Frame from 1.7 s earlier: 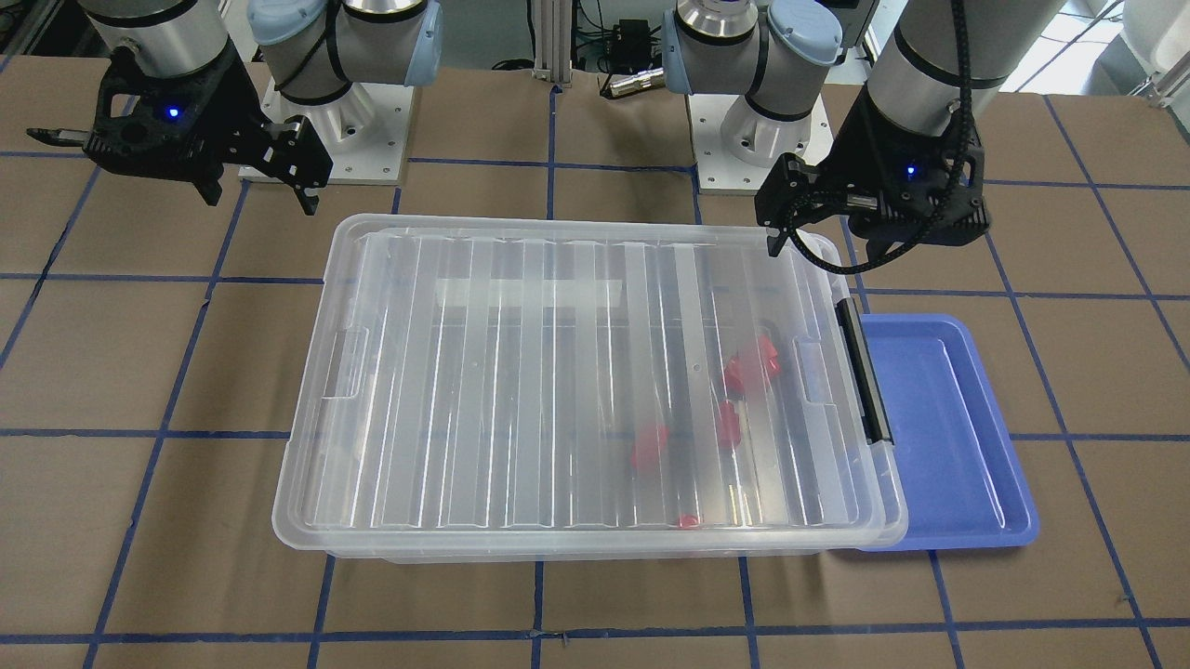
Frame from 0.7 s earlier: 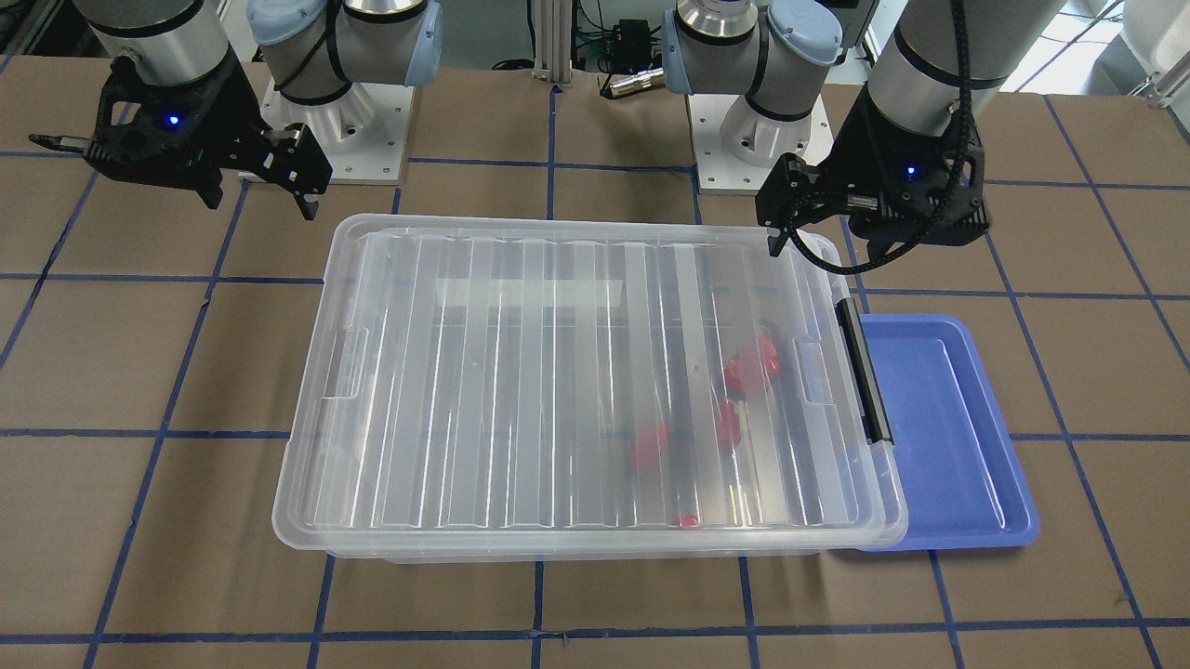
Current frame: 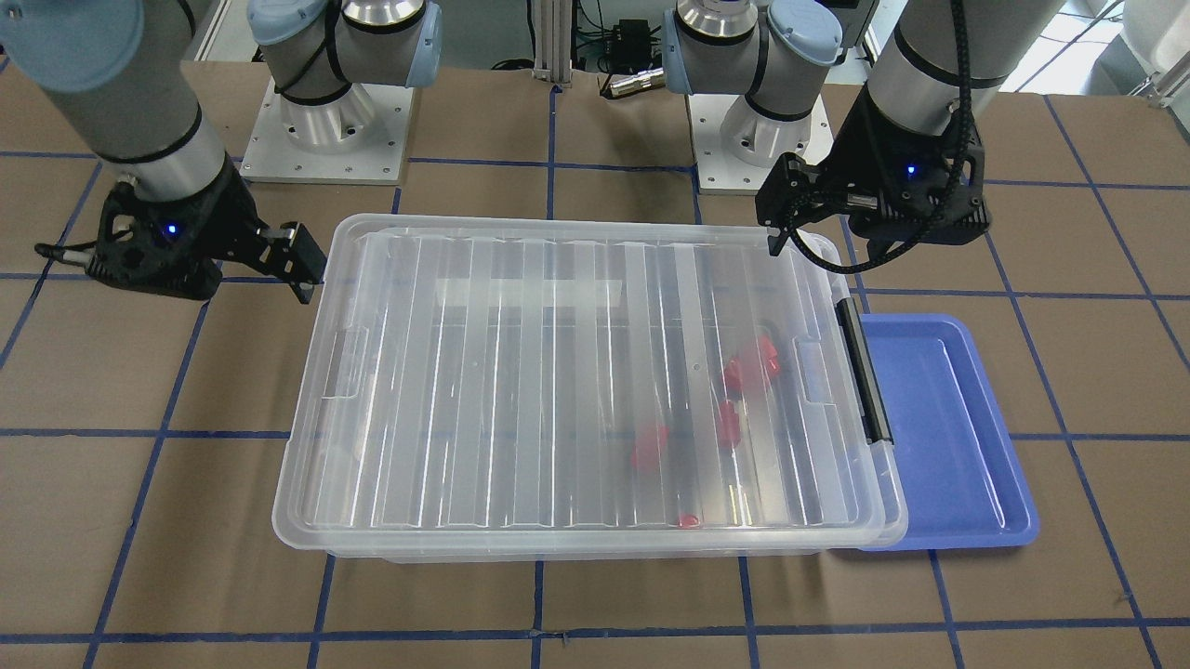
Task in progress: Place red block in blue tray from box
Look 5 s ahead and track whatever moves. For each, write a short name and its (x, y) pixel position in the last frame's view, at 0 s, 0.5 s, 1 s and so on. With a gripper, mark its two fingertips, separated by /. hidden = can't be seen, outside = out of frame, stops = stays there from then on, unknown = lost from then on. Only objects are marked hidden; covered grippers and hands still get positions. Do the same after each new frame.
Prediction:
clear plastic box lid: (588, 379) (588, 379) (585, 379) (550, 378) (514, 378) (478, 377) (440, 377) (415, 376) (394, 375) (378, 375) (368, 375)
robot's right gripper: (303, 293)/(219, 281) (323, 352)/(242, 343) (329, 367)/(251, 359) (318, 372)/(240, 363) (273, 374)/(190, 366) (221, 372)/(133, 368) (180, 372)/(87, 371) (150, 370)/(54, 372) (132, 369)/(33, 372) (120, 368)/(19, 370) (99, 366)/outside

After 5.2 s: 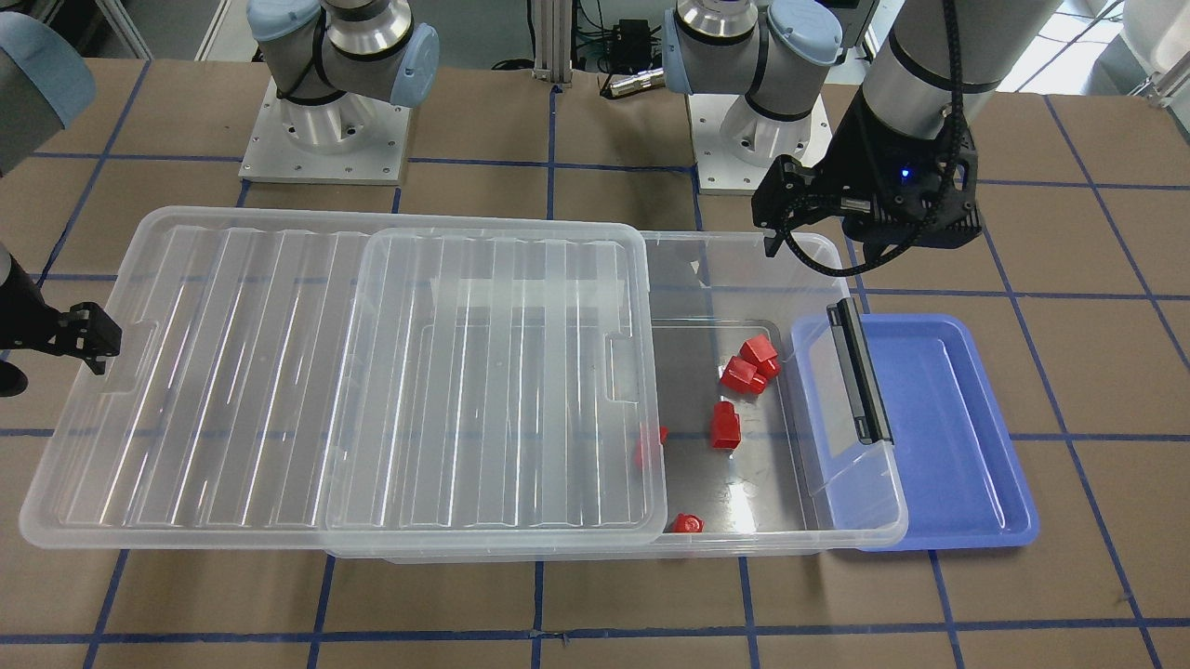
red block: (725, 426) (725, 426) (725, 426) (725, 426) (725, 426) (725, 426) (733, 432) (749, 434) (837, 408) (924, 382) (950, 384)
robot's left gripper: (862, 258)/(772, 252) (833, 309)/(751, 303) (796, 366)/(723, 361) (785, 397)/(716, 387) (773, 415)/(707, 405) (762, 422)/(704, 413) (743, 433)/(719, 429) (757, 433)/(731, 429) (808, 389)/(777, 385) (937, 364)/(906, 362) (980, 383)/(955, 381)
robot's right gripper: (94, 365)/outside (70, 354)/outside (71, 315)/outside (76, 314)/outside (77, 313)/outside (76, 311)/outside (74, 310)/outside (73, 309)/outside (75, 311)/outside (82, 313)/outside (67, 315)/outside

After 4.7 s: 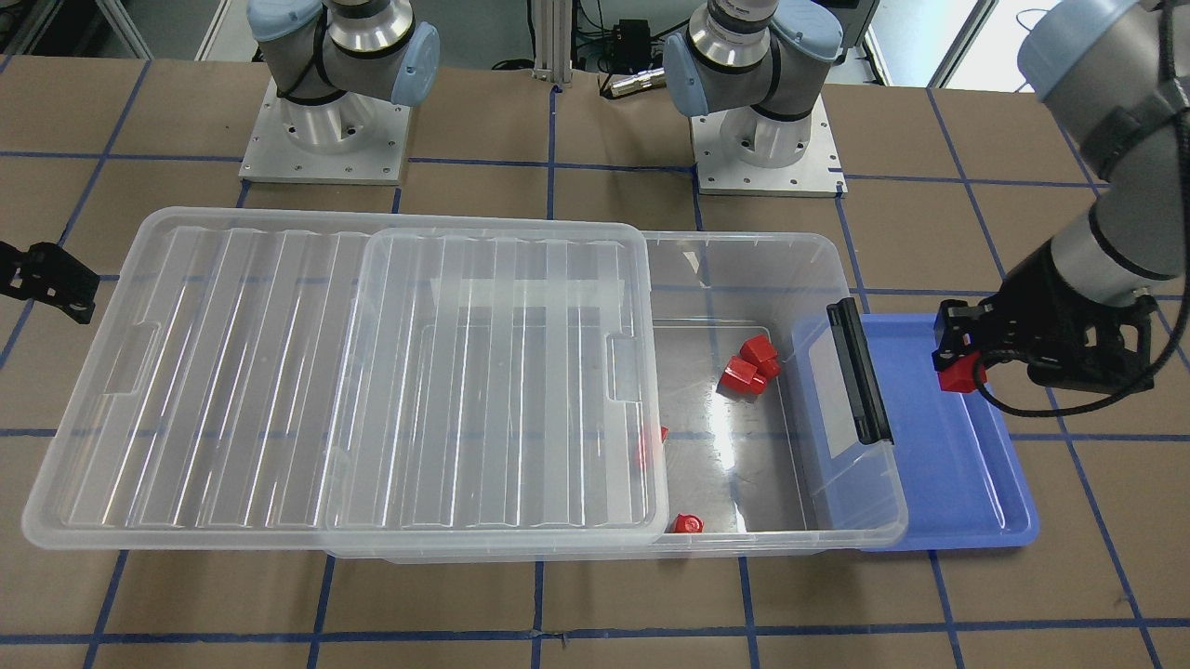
clear plastic box lid: (364, 375) (364, 375) (364, 375) (364, 375) (364, 375) (365, 375) (366, 375) (381, 376) (421, 378) (461, 381) (501, 381)
red block: (958, 372) (945, 392) (932, 411) (915, 413) stops
robot's left gripper: (973, 365)/(944, 361) (966, 403)/(942, 401) (941, 408)/(918, 406) (958, 385)/(901, 378) (954, 308)/(884, 299) (881, 252)/(792, 243) (873, 250)/(783, 242) stops
robot's right gripper: (82, 314)/outside (56, 315)/outside (33, 315)/outside (33, 320)/outside (46, 335)/outside (64, 339)/outside (76, 344)/outside (88, 344)/(0, 337) (132, 353)/(45, 348) (183, 360)/(97, 354) (219, 362)/(137, 355)

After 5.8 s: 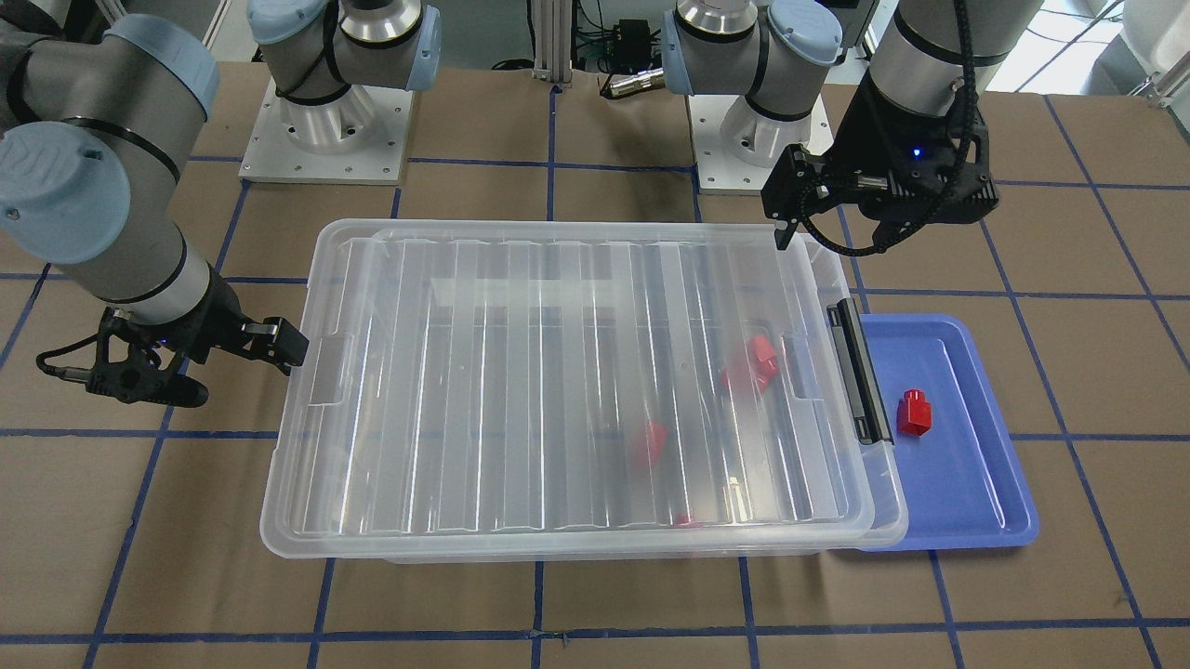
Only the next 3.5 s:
robot's right gripper: (288, 365)/(208, 354) (302, 364)/(222, 353) (298, 364)/(218, 353) (266, 334)/(176, 320) (268, 285)/(176, 268) (313, 258)/(220, 246) (315, 237)/(221, 225) (312, 228)/(218, 216)

